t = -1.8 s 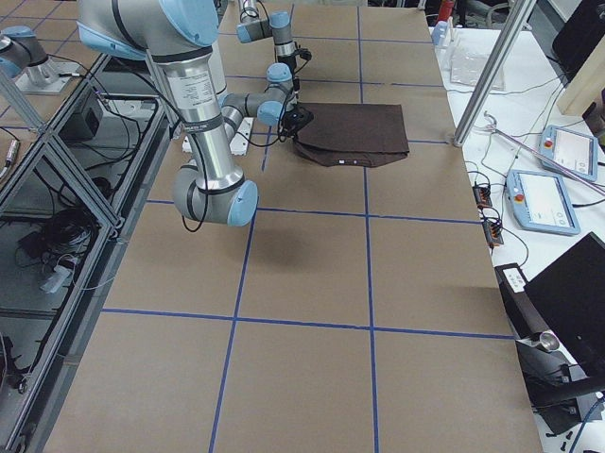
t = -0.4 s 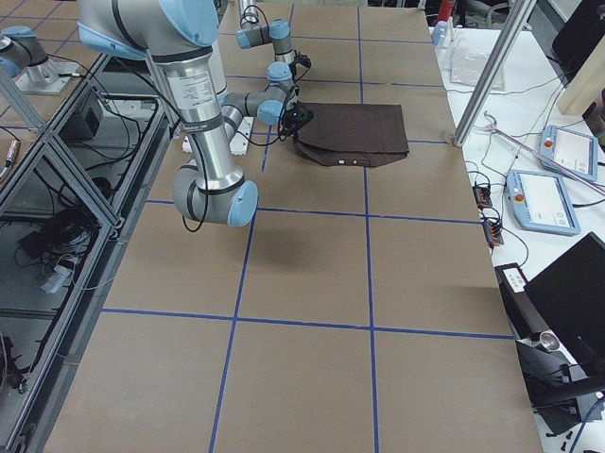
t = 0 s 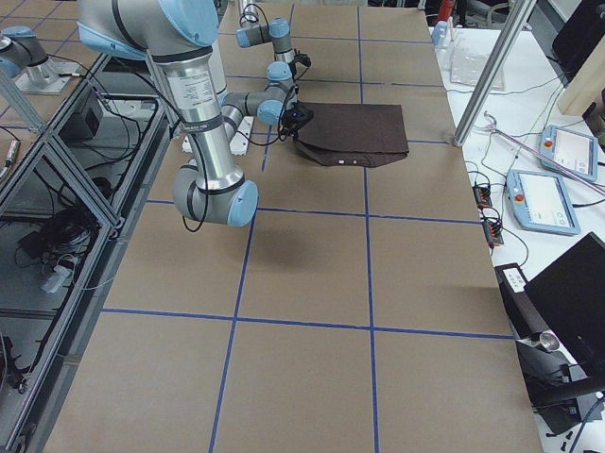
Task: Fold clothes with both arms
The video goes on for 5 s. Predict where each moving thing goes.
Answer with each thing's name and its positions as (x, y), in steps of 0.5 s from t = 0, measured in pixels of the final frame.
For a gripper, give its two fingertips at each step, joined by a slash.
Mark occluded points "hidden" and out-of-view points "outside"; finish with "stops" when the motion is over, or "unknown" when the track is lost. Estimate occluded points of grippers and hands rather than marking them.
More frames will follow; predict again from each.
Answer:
dark brown shirt: (351, 133) (338, 133) (327, 133) (336, 135) (344, 136) (347, 137) (350, 137) stops
robot's left gripper: (295, 104)/(295, 104) (286, 90)/(286, 90) (285, 84)/(286, 84) (315, 85)/(315, 86) (349, 90)/(349, 90) (367, 95)/(367, 95) (387, 90)/(392, 94) (385, 68)/(389, 73) (391, 13)/(386, 23) outside outside
robot's right gripper: (296, 138)/(295, 138) (278, 134)/(278, 134) (284, 133)/(283, 133) (322, 129)/(321, 130) (351, 132)/(350, 133) (369, 138)/(368, 139) (401, 135)/(393, 144) (410, 140)/(399, 156) (416, 201)/(412, 224) (401, 262)/(405, 293) (385, 261)/(389, 293)

